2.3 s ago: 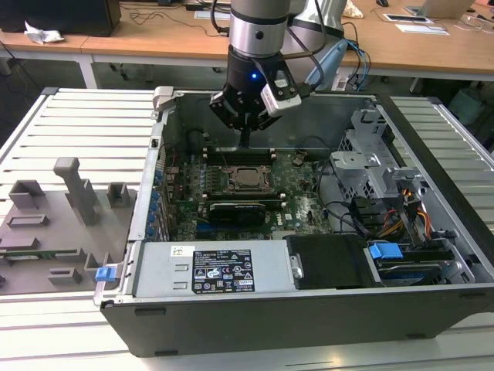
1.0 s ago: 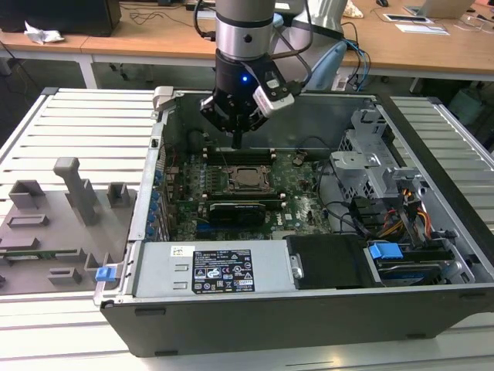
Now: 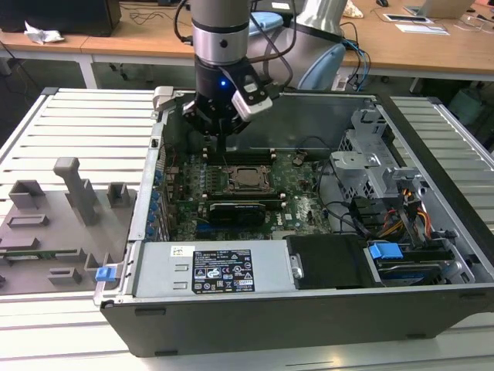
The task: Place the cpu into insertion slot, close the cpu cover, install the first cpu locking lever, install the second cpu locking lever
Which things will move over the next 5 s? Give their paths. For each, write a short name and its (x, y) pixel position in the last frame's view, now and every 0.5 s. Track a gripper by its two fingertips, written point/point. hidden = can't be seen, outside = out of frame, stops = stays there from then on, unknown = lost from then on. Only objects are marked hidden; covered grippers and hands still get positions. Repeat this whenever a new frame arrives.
metal cpu locking lever: (222, 155) (222, 155) (222, 155) (226, 155) (232, 155) (240, 159) (244, 160) stops
gripper: (223, 150)/(222, 150) (216, 151)/(215, 151) (214, 150)/(213, 150) (213, 149)/(212, 149) (227, 149)/(227, 149) (239, 150)/(238, 150) (242, 148)/(242, 148) (243, 151)/(242, 151) (246, 153)/(246, 153) stops

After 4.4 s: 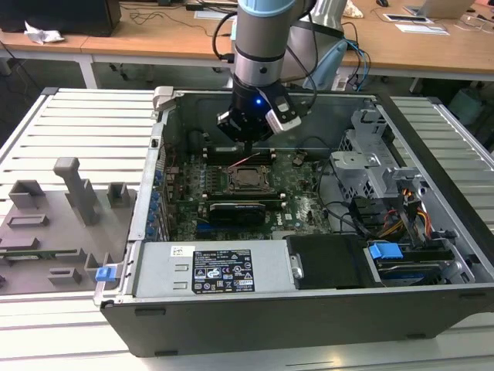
gripper: (246, 154)/(246, 154) (248, 155)/(248, 155) (249, 156)/(249, 156) (251, 157)/(251, 157) (253, 159)/(252, 159) (254, 161)/(253, 161) stops

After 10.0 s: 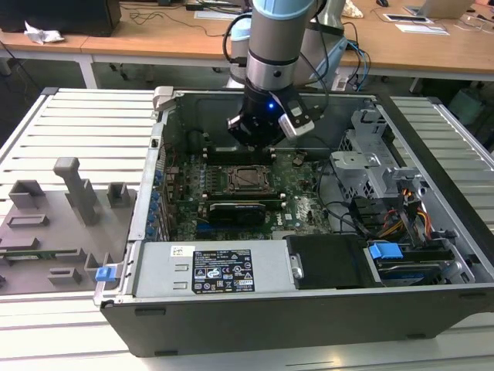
gripper: (256, 160)/(255, 160) (257, 162)/(256, 162) (257, 160)/(257, 160) (259, 170)/(258, 170) (260, 177)/(259, 177) (254, 179)/(253, 179) (245, 181)/(244, 181) (241, 184)/(240, 184) (238, 185)/(238, 185) (236, 187)/(235, 187) (232, 188)/(232, 188)

